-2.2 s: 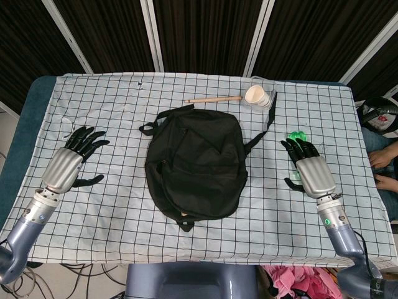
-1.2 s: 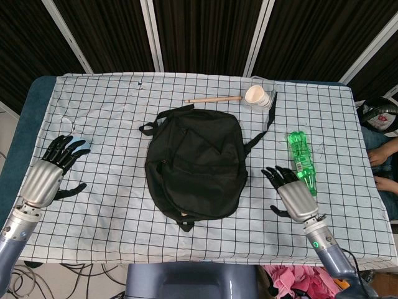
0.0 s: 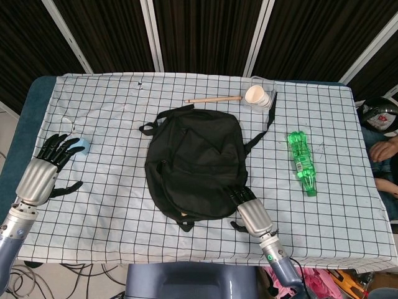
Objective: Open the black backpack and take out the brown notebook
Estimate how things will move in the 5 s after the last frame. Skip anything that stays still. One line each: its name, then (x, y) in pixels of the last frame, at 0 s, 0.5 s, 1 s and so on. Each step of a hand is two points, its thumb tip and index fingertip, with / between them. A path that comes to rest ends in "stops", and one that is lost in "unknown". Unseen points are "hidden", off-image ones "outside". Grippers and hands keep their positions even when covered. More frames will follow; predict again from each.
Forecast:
black backpack: (197, 165) (197, 165) (197, 165) (197, 165) (197, 164) (197, 164) (200, 164) (203, 163) (204, 163) (206, 163) (208, 162)
brown spiral notebook: (193, 185) (193, 185) (193, 185) (193, 185) (193, 185) (193, 185) (194, 185) (196, 184) (197, 184) (200, 183) (204, 183)
left robot hand: (82, 183)/(85, 148) (82, 181)/(85, 147) (82, 181)/(84, 147) (83, 181)/(85, 147) (86, 182)/(90, 148) (94, 186)/(99, 154) (110, 193)/(121, 164) (139, 200)/(155, 173) (159, 205)/(178, 181) (170, 212)/(189, 190) (177, 211)/(196, 190)
right robot hand: (231, 222)/(224, 188) (226, 216)/(224, 182) (225, 212)/(223, 178) (225, 203)/(222, 172) (229, 189)/(224, 164) (234, 176)/(230, 154) (244, 158)/(239, 137) (251, 146)/(244, 126) (254, 147)/(248, 127) (260, 146)/(253, 126) (261, 146)/(254, 126)

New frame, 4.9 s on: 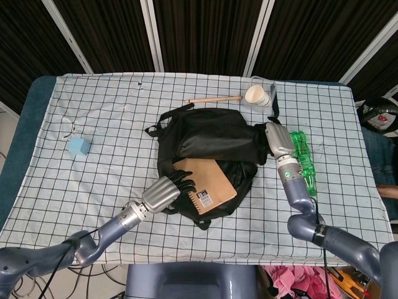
left robot hand: (177, 211)/(196, 190) (176, 212)/(195, 192) (180, 209)/(198, 190) (186, 206)/(203, 190) (190, 203)/(206, 189) (192, 202)/(208, 189) (192, 202)/(208, 189) (192, 201)/(206, 190) (193, 199)/(205, 191) (192, 196)/(202, 190) (191, 193)/(199, 188)

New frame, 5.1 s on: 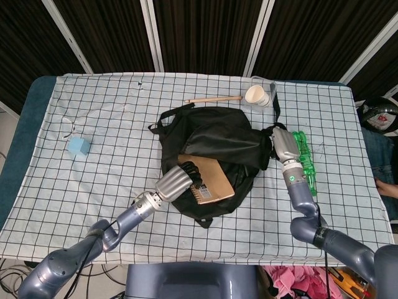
brown spiral notebook: (206, 176) (205, 177) (203, 175) (179, 149) (155, 122) (169, 120) (193, 138) (189, 164) (179, 177) (169, 186) (169, 186)
left robot hand: (191, 192)/(198, 188) (189, 189)/(196, 184) (179, 182)/(187, 174) (149, 158)/(154, 148) (127, 129)/(129, 121) (146, 122)/(147, 115) (174, 137)/(175, 129) (169, 167)/(175, 158) (137, 178)/(147, 160) (101, 183)/(114, 154) (29, 207)/(24, 172)
right robot hand: (267, 148)/(261, 130) (267, 150)/(261, 132) (263, 157)/(258, 139) (256, 173)/(252, 152) (260, 194)/(254, 169) (277, 189)/(270, 163) (291, 180)/(284, 154) (290, 181)/(284, 154) (296, 178)/(291, 150) (303, 176)/(301, 145) (330, 203)/(333, 169)

